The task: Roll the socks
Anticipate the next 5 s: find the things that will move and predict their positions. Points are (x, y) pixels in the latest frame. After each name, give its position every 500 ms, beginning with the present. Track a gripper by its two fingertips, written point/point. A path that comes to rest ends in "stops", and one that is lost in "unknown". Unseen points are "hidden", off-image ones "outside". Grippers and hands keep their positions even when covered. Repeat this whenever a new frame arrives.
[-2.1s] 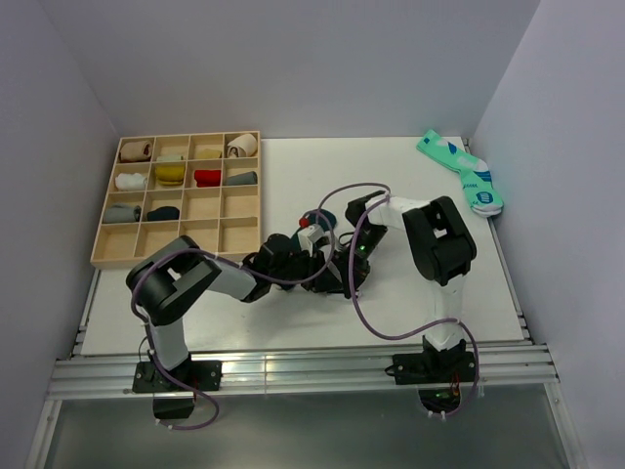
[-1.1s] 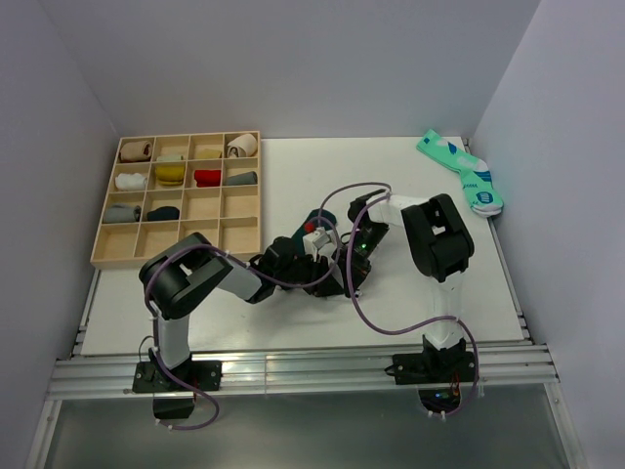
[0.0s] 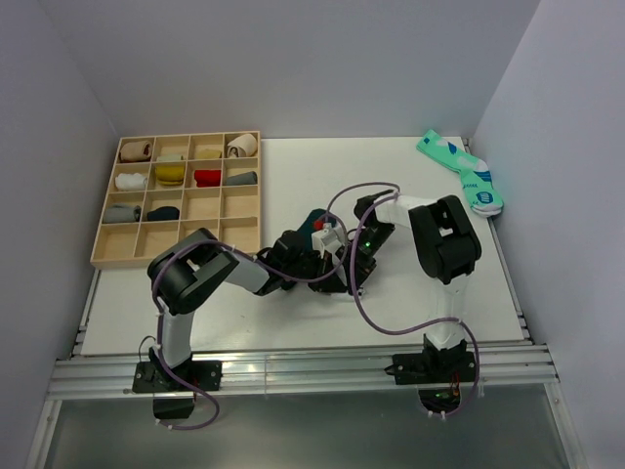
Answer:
robot's left gripper: (345, 289)/(345, 289) (343, 289)/(343, 289) (343, 288)/(343, 288) (344, 288)/(344, 288) (342, 290)/(342, 290) (341, 291)/(342, 291) (339, 290)/(340, 289) (331, 278)/(337, 276) (318, 278)/(324, 278) (329, 270)/(338, 275) (335, 279)/(344, 285)
robot's right gripper: (349, 294)/(351, 291) (355, 277)/(359, 270) (369, 283)/(373, 272) (360, 302)/(361, 286) (354, 299)/(354, 284) (352, 301)/(352, 286) (350, 296)/(350, 290) (358, 293)/(358, 288) (357, 294)/(357, 291) stops

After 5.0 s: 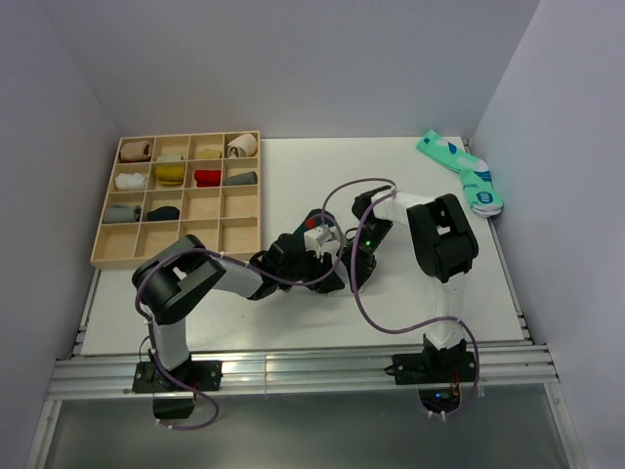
robot's left gripper: (335, 279)/(344, 285) (342, 285)/(344, 287) (349, 288)/(349, 288) (351, 288)/(351, 288) (351, 290)/(351, 290) (349, 292)/(349, 292) (349, 292)/(349, 292) (340, 291)/(345, 287) (331, 263)/(340, 258) (336, 261)/(347, 259) (341, 269)/(342, 269)
robot's right gripper: (353, 291)/(354, 289) (353, 290)/(354, 289) (356, 285)/(361, 278) (372, 280)/(376, 270) (369, 301)/(371, 287) (358, 301)/(357, 285) (354, 301)/(353, 287) stops

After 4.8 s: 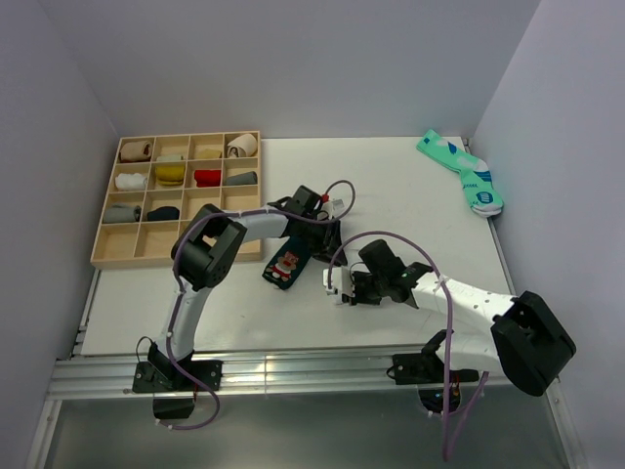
robot's left gripper: (340, 265)/(346, 264) (335, 268)/(335, 268) (328, 265)/(328, 265) (325, 266)/(325, 266) (318, 268)/(321, 267) (323, 273)/(331, 275) (337, 271)/(345, 275) (337, 270)/(345, 275) (336, 274)/(344, 279) (336, 284)/(344, 289) (342, 286)/(342, 286)

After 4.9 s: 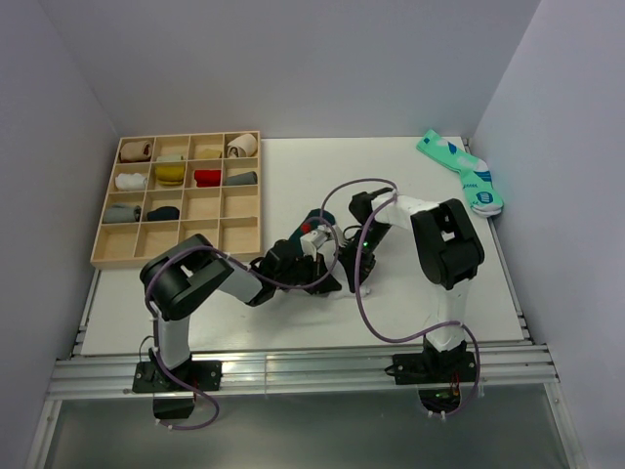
white sock: (348, 271) (350, 271) (354, 274) (357, 278) stops
robot's left gripper: (340, 286)/(340, 286) (343, 288)/(343, 288) (345, 289)/(345, 289) (347, 295)/(347, 295) (350, 296)/(350, 296) (351, 296)/(351, 296) (348, 295)/(352, 293) (338, 283)/(345, 279) (342, 258)/(353, 257) (350, 265)/(359, 267) (357, 273)/(361, 273)
robot's right gripper: (352, 291)/(353, 288) (353, 288)/(359, 277) (363, 273)/(370, 259) (373, 291)/(376, 274) (367, 307)/(367, 289) (365, 304)/(364, 288) (364, 300)/(364, 294) (364, 302)/(365, 296) stops

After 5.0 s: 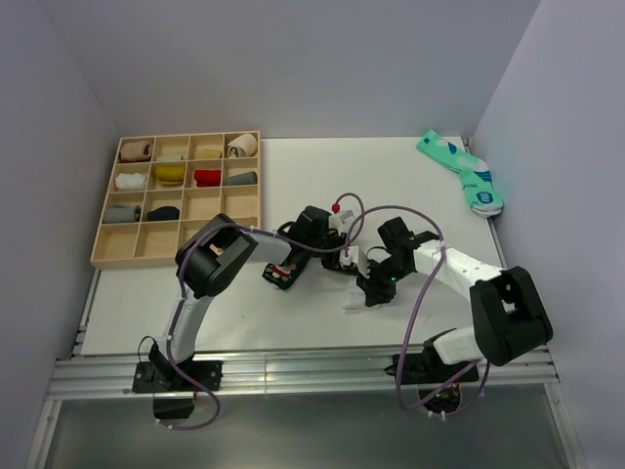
white sock: (357, 281) (352, 277) (344, 271) (341, 272) (341, 272) (342, 273) (343, 275) (345, 275) (347, 277) (348, 280) (346, 285)
robot's left gripper: (357, 274)/(360, 274) (334, 267)/(334, 267) (324, 265)/(324, 265) (312, 265)/(320, 264) (311, 265)/(319, 266) (332, 275)/(340, 280) (332, 285)/(339, 290) (340, 287)/(340, 287) (343, 287)/(343, 287) (344, 287)/(344, 287) (341, 291)/(341, 291)
robot's right gripper: (367, 303)/(367, 298) (359, 289)/(359, 284) (349, 291)/(349, 287) (348, 292)/(348, 289) (347, 293)/(348, 291) (346, 293)/(347, 291) (346, 295)/(347, 294) (347, 297)/(350, 293) (350, 274)/(355, 265) (368, 277)/(374, 263) (367, 293)/(369, 275)

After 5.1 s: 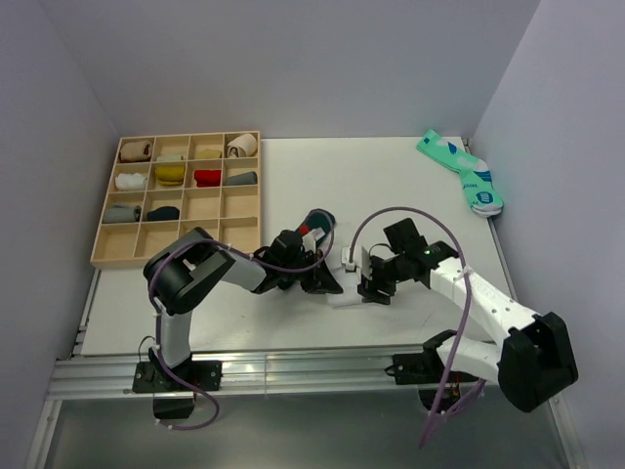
white sock: (346, 286) (341, 289) (339, 289) (338, 288) (338, 283) (339, 275) (340, 274) (341, 274) (343, 276) (344, 279) (344, 286)
robot's left gripper: (341, 292)/(341, 292) (338, 296)/(338, 296) (338, 298)/(338, 298) (326, 287)/(331, 286) (308, 277)/(313, 277) (318, 276)/(326, 281) (327, 280)/(336, 287) (335, 285)/(337, 286) (341, 286)/(341, 286) (339, 289)/(339, 289) (341, 295)/(341, 295)
robot's right gripper: (362, 300)/(362, 281) (354, 314)/(351, 294) (348, 308)/(347, 300) (343, 305)/(343, 298) (344, 300)/(344, 294) (344, 293)/(345, 290) (344, 293)/(345, 290) (345, 292)/(346, 290) (353, 290)/(358, 281) (363, 279)/(368, 264) (361, 307)/(361, 288)

